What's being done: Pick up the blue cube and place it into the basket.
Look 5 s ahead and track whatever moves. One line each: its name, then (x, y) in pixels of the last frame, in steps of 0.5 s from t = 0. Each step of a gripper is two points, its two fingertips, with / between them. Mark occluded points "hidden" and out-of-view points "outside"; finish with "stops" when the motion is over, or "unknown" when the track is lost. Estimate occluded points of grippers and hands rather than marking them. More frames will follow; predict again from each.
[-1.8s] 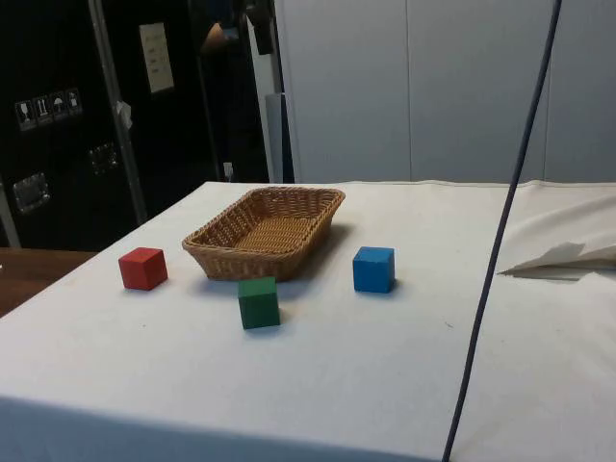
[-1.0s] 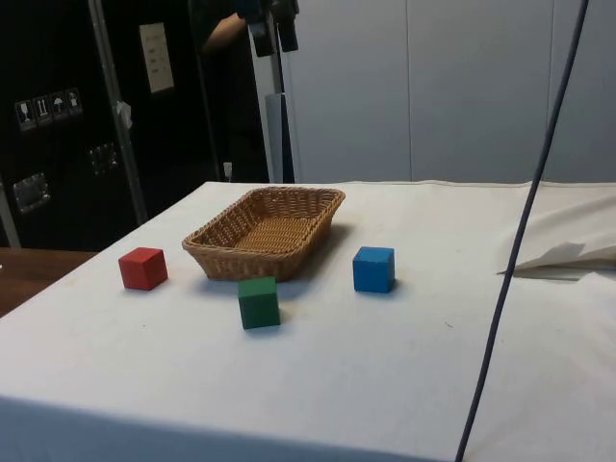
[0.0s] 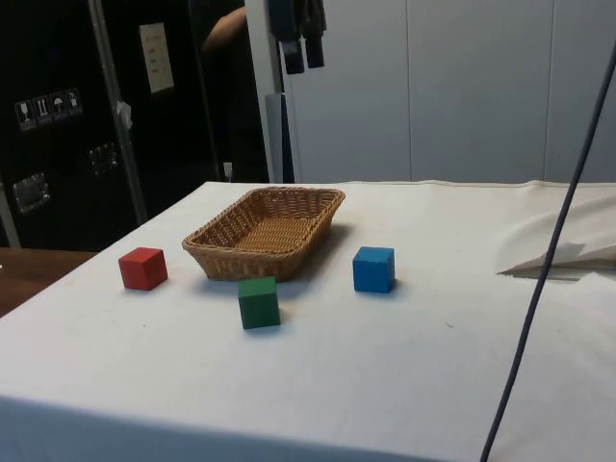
black robot gripper: (295, 71)/(316, 65) (314, 97)/(331, 88) (327, 120)/(341, 106) (339, 146)/(351, 128) (350, 175)/(362, 155) (360, 204)/(372, 182) (365, 226)/(376, 203) (366, 244)/(377, 219) (367, 260)/(379, 235) (370, 269)/(382, 243) (370, 277)/(382, 251)

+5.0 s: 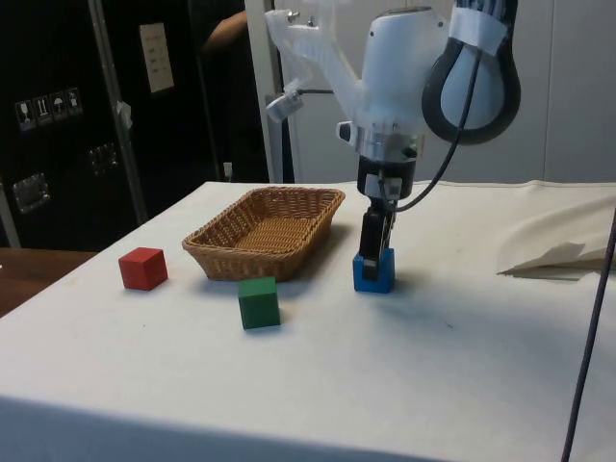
blue cube: (373, 269) (373, 269) (373, 269) (373, 269) (373, 269) (366, 257) (355, 235) (341, 213) (323, 193) (306, 173) (293, 164)
black robot gripper: (370, 277)/(382, 251) (371, 279)/(383, 253) (372, 281)/(384, 255) (373, 282)/(381, 261) (373, 281)/(380, 264) (367, 269)/(372, 252) (354, 246)/(360, 230) (339, 224)/(346, 209) (321, 204)/(330, 191) (303, 183)/(313, 172) (288, 174)/(299, 164)

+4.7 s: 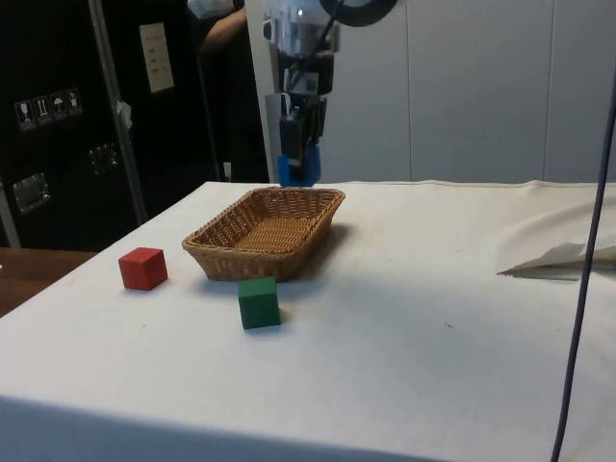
blue cube: (299, 166) (288, 163) (277, 161) (268, 162) (269, 179) (270, 192) (271, 203) (271, 213) (272, 214) (273, 218) (273, 224)
black robot gripper: (295, 175)/(306, 165) (284, 173)/(295, 163) (272, 172)/(283, 161) (263, 174)/(275, 163) (265, 191)/(276, 179) (266, 204)/(276, 191) (267, 216)/(277, 202) (268, 225)/(278, 212) (268, 226)/(279, 212) (269, 229)/(280, 216) (264, 228)/(285, 208)

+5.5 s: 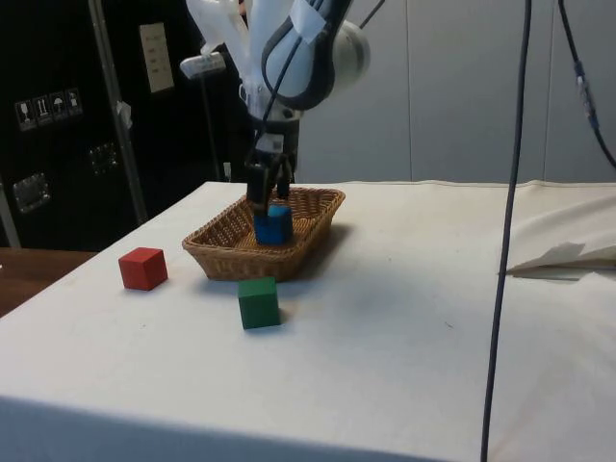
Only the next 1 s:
black robot gripper: (261, 218)/(283, 197) (257, 195)/(279, 176) (251, 169)/(276, 151)

